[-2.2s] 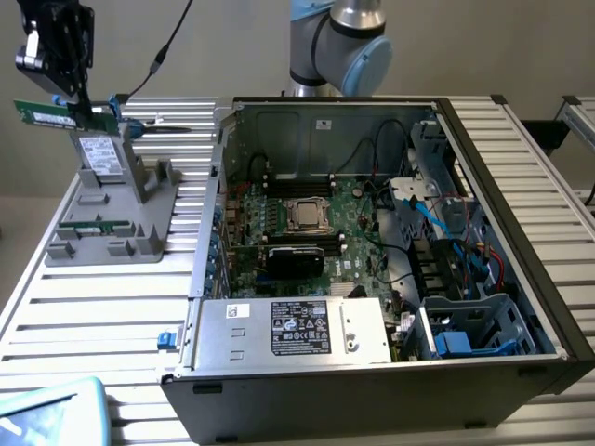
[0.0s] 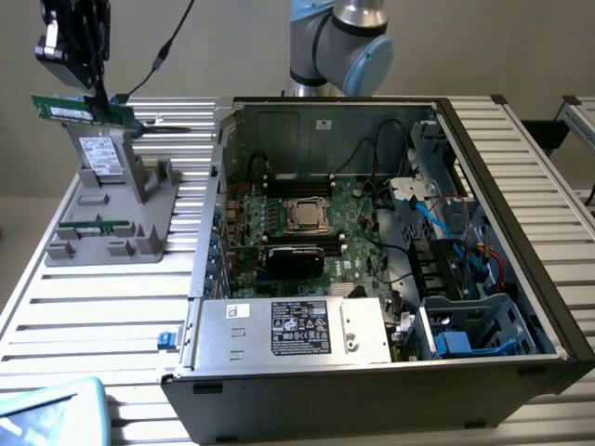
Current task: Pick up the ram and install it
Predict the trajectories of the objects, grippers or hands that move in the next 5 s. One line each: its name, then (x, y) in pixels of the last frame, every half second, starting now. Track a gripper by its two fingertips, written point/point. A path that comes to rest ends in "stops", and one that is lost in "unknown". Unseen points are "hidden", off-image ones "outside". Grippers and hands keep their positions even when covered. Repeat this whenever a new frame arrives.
green RAM stick: (83, 111) (93, 111) (102, 110) (111, 109) (120, 109) (130, 108) (140, 107) (153, 104) (166, 102) (179, 99) (196, 96)
black robot gripper: (101, 118)/(104, 113) (111, 117)/(113, 113) (119, 117)/(122, 112) (127, 116)/(130, 111) (137, 115)/(139, 111) (147, 114)/(150, 110) (157, 113)/(160, 109) (170, 111)/(172, 106) (182, 108)/(184, 104) (194, 106)/(196, 101) (211, 103)/(212, 98)

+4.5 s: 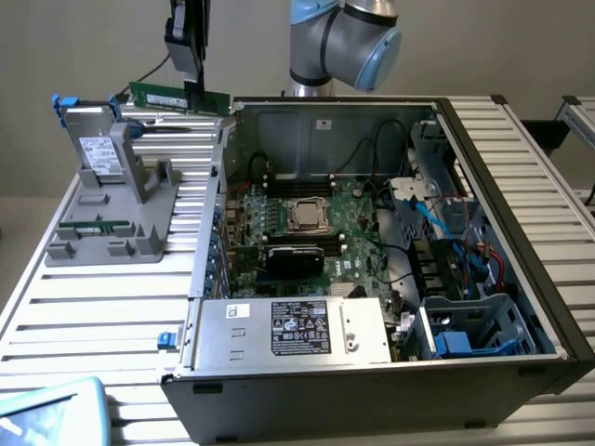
green RAM stick: (179, 99) (196, 96) (212, 94) (229, 91) (246, 90) (257, 89) (265, 91) (274, 94) (283, 97) (288, 98) (294, 98)
black robot gripper: (194, 106)/(196, 101) (211, 103)/(212, 98) (227, 100)/(229, 96) (244, 98)/(244, 93) (261, 96)/(262, 91) (272, 97)/(273, 92) (279, 97)/(280, 93) (288, 100)/(289, 95) (297, 102)/(298, 98) (302, 103)/(303, 98) (308, 103)/(308, 98)

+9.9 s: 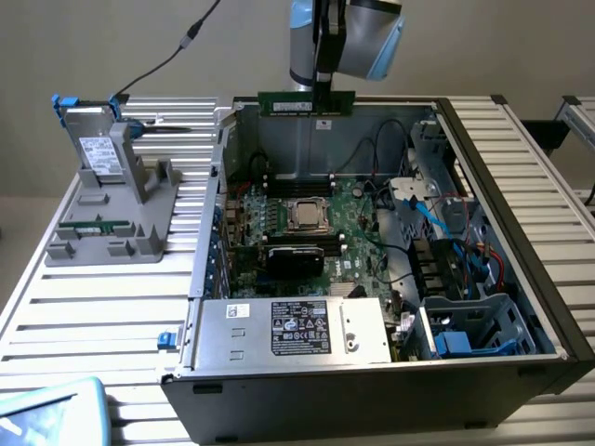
green RAM stick: (307, 104) (307, 107) (308, 109) (308, 113) (308, 118) (308, 123) (308, 128) (308, 133) (308, 138) (308, 143) (308, 147)
black robot gripper: (322, 107)/(322, 102) (322, 109)/(322, 105) (322, 112)/(322, 107) (322, 116)/(322, 111) (322, 120)/(322, 116) (322, 126)/(322, 121) (321, 131)/(321, 126) (321, 136)/(321, 131) (321, 140)/(321, 136) (321, 146)/(321, 141) (321, 150)/(321, 145)

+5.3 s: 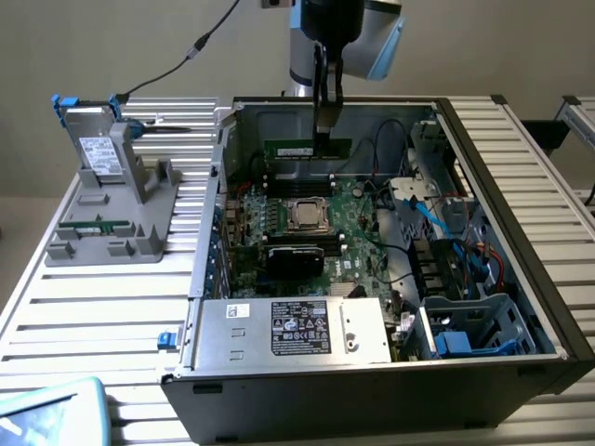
green RAM stick: (308, 150) (308, 153) (308, 159) (307, 164) (307, 170) (307, 175) (307, 181) (307, 187) (307, 190) (307, 195) (307, 199)
black robot gripper: (321, 152)/(321, 148) (321, 156)/(321, 151) (320, 161)/(320, 157) (320, 167)/(320, 162) (320, 173)/(320, 168) (319, 177)/(319, 173) (319, 183)/(319, 179) (319, 189)/(319, 185) (319, 193)/(319, 189) (319, 197)/(319, 193) (319, 202)/(319, 197)

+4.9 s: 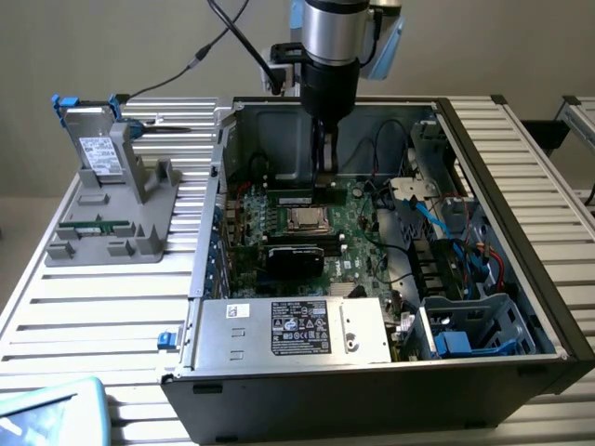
green RAM stick: (307, 198) (307, 203) (307, 207) (306, 212) (306, 216) (306, 220) (306, 224) (306, 229) (306, 232) (306, 235) (305, 237)
black robot gripper: (319, 201)/(319, 196) (319, 205)/(319, 200) (319, 209)/(319, 204) (318, 214)/(318, 209) (318, 218)/(318, 213) (318, 222)/(318, 217) (317, 226)/(317, 222) (317, 231)/(317, 226) (317, 234)/(317, 229) (317, 236)/(317, 232) (316, 238)/(316, 234)

